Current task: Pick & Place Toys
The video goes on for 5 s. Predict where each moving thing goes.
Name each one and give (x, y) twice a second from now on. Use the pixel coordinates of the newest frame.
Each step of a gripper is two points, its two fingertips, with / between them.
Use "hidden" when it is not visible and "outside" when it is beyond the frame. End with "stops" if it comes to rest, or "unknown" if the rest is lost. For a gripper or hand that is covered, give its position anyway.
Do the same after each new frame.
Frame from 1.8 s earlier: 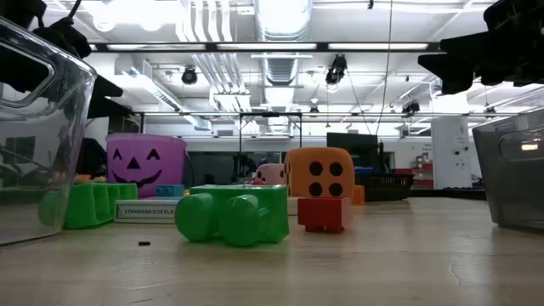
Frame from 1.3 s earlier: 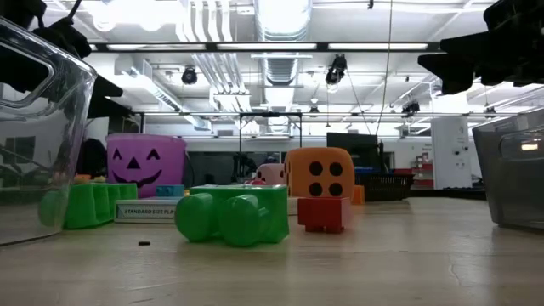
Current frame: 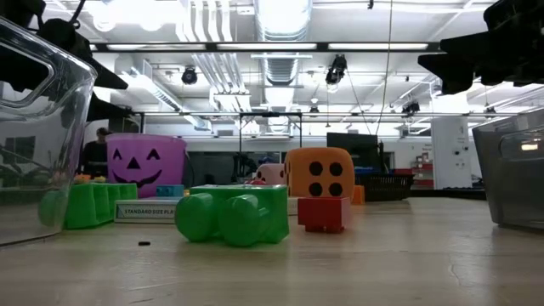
orange toy block: (344, 195) (344, 195) (344, 195) (344, 195) (344, 195) (344, 195) (344, 195) (344, 195) (345, 195) (343, 185) (314, 136)
robot's left gripper: (128, 115)/(128, 89) (128, 116)/(128, 90) (133, 108)/(129, 77) (152, 116)/(145, 98) (165, 102)/(159, 88) (171, 103)/(167, 89) stops
robot's right gripper: (438, 48)/(418, 62) (436, 35)/(417, 51) (437, 25)/(417, 46) (395, 77)/(390, 88) (334, 108)/(330, 111) (331, 141)/(329, 140) (331, 159)/(328, 157) (338, 188)/(333, 187) (344, 204)/(338, 203) (342, 201)/(339, 201) (314, 147)/(311, 148)

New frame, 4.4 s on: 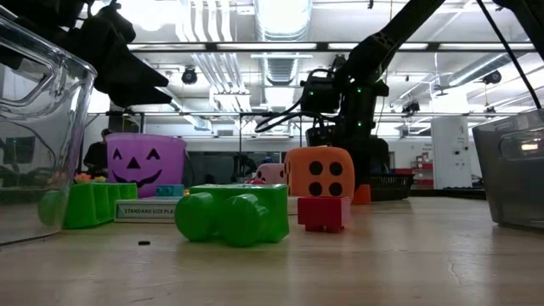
orange toy block: (348, 195) (320, 146) (279, 69) (284, 19) (357, 15) (421, 49) (484, 83) (523, 104) hidden hidden hidden
robot's left gripper: (172, 101)/(168, 85) (172, 101)/(168, 85) (173, 99)/(170, 84) (175, 98)/(171, 82) (174, 101)/(170, 85) (173, 103)/(169, 88) (173, 103)/(169, 88) (173, 103)/(169, 88) (173, 103)/(169, 88) (175, 98)/(169, 79) (186, 96)/(179, 74)
robot's right gripper: (343, 203)/(339, 202) (321, 163)/(319, 163) (271, 65)/(265, 73) (277, 5)/(266, 17) outside/(335, 11) (490, 67)/(467, 86) outside/(538, 143) outside outside outside/(417, 21) (405, 21)/(383, 41)

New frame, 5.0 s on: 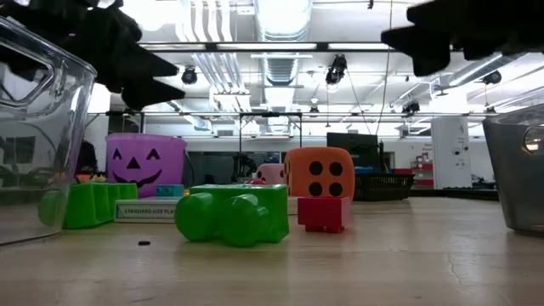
robot's left gripper: (186, 96)/(179, 74) (230, 115)/(221, 115) (256, 163)/(235, 177) (261, 170)/(237, 183) (261, 173)/(236, 182) (264, 190)/(240, 202) (257, 190)/(236, 202) (250, 194)/(246, 197) (252, 187)/(249, 188) (254, 175)/(245, 185) (251, 178)/(245, 186)
robot's right gripper: (405, 21)/(383, 41) (426, 30)/(404, 44) (438, 40)/(414, 52) (441, 45)/(415, 57) (440, 45)/(415, 56) (440, 44)/(415, 55) (439, 44)/(414, 56) stops

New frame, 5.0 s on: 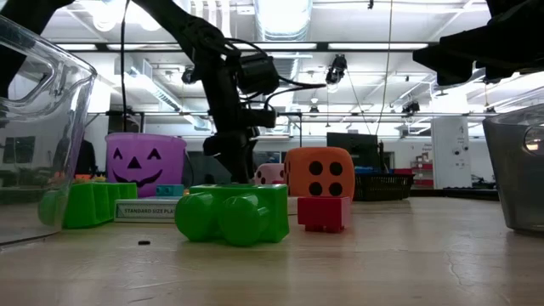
red toy block: hidden hidden hidden hidden hidden hidden hidden hidden (303, 117) (314, 107) (316, 106)
robot's left gripper: (251, 178)/(245, 186) (250, 184)/(241, 192) (245, 189)/(234, 193) (263, 184)/(252, 188) (279, 186)/(276, 187) (277, 199)/(276, 205) (281, 198)/(282, 201) (277, 189)/(277, 192) (291, 128)/(293, 128) (307, 112)/(309, 112) (304, 118)/(306, 118)
robot's right gripper: (437, 47)/(413, 58) (437, 48)/(413, 59) (437, 48)/(413, 59) (437, 48)/(413, 59) (435, 49)/(413, 60) (435, 51)/(412, 62) (435, 51)/(412, 62) (435, 52)/(412, 62) (406, 69)/(395, 79) (360, 88)/(356, 95) (330, 104)/(330, 108)

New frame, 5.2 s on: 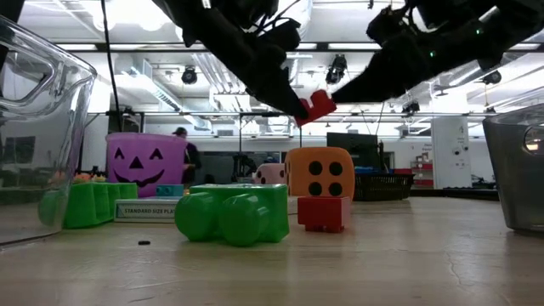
red toy block: (314, 108) (299, 114) (305, 104) (305, 104) (304, 106) (304, 106) (306, 104) (308, 101) (332, 72) (472, 59) hidden
robot's left gripper: (305, 117)/(306, 117) (290, 121)/(290, 122) (295, 113)/(296, 113) (295, 113)/(296, 113) (294, 116)/(294, 116) (298, 112)/(298, 111) (298, 111)/(298, 111) (295, 81)/(294, 75) (245, 61)/(241, 48) (239, 74)/(235, 62) (238, 75)/(235, 64)
robot's right gripper: (332, 95)/(332, 100) (346, 99)/(346, 104) (332, 104)/(330, 111) (309, 103)/(308, 111) (310, 99)/(309, 104) (310, 109)/(309, 112) (311, 110)/(311, 112) (314, 111)/(313, 113) (331, 75)/(323, 82) (499, 72)/(480, 86) outside

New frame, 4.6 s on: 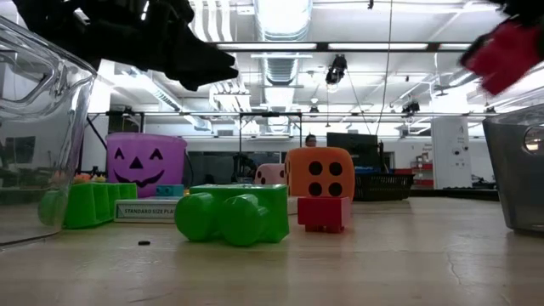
long green toy block: (89, 205) (89, 205) (89, 205) (89, 205) (89, 205) (89, 205) (89, 205) (86, 206) (76, 204) (77, 200) (126, 207)
short green toy block: (232, 215) (232, 215) (232, 215) (232, 215) (232, 215) (232, 215) (232, 215) (232, 215) (232, 215) (239, 215) (253, 216)
clear plastic bin: (41, 136) (41, 136) (41, 136) (41, 136) (41, 136) (41, 136) (41, 136) (41, 136) (37, 135) (24, 132) (22, 132)
robot's left gripper: (239, 74)/(235, 63) (238, 75)/(235, 64) (238, 77)/(235, 67) (238, 77)/(236, 67) (233, 93)/(231, 82) (183, 143)/(188, 127) (132, 159)/(158, 135) (101, 201)/(133, 185) (100, 213)/(125, 203) (131, 205)/(131, 205) (163, 164)/(163, 164)
robot's right gripper: outside/(521, 76) outside outside outside/(516, 64) outside outside/(430, 3) outside/(429, 14) outside/(429, 19) outside/(427, 21) (456, 0)/(426, 22) (455, 1)/(425, 22)

